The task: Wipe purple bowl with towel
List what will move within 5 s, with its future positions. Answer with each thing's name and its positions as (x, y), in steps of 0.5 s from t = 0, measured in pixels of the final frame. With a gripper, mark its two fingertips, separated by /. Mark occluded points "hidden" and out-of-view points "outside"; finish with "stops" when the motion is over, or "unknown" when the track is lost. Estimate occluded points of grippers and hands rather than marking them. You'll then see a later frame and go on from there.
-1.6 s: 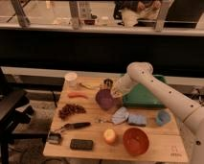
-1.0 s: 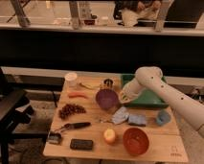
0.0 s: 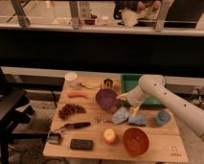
robot's right gripper: (130, 115)/(117, 98) (129, 116)/(117, 99) (128, 118)/(116, 100) (125, 117)/(117, 104) (127, 118)/(117, 103) (127, 119)/(118, 104) (127, 120)/(118, 105) (125, 120)/(117, 106) (125, 120)/(118, 107) (125, 120)/(119, 108) (126, 120)/(119, 109)

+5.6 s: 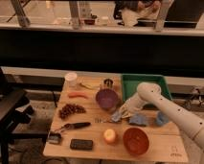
light blue towel: (118, 116) (118, 112) (118, 108) (115, 105) (112, 102) (108, 100) (104, 99) (102, 99) (103, 101) (108, 102) (106, 101)
robot's right gripper: (122, 117)/(120, 113) (122, 113)/(121, 112) (122, 106)/(122, 105) (115, 99)/(115, 98) (112, 99)/(111, 98) (111, 97)/(110, 96) (107, 96)/(106, 95) (102, 97)/(101, 96) (103, 101)/(103, 100) (110, 101)/(109, 100) (112, 99)/(111, 98)

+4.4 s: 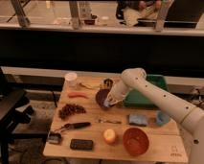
light blue towel: (108, 102) (106, 101) (104, 100) (105, 101) (107, 103) (109, 102) (108, 101) (104, 99) stops
robot's right gripper: (109, 101)/(108, 100) (113, 99)/(112, 98) (108, 97)/(107, 97) (103, 99)/(102, 98) (107, 103)/(106, 102) (113, 102)/(112, 101) (110, 98)/(110, 97) (105, 97)/(104, 97) (103, 99)/(102, 99) (110, 101)/(109, 100) (115, 101)/(114, 100)

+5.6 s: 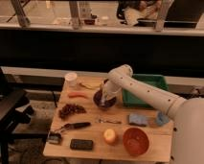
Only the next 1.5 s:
light blue towel: (104, 100) (99, 100) (106, 104) (107, 102)
robot's right gripper: (105, 97)/(104, 96) (100, 99)/(99, 98) (107, 102)/(107, 102) (109, 98)/(108, 98)

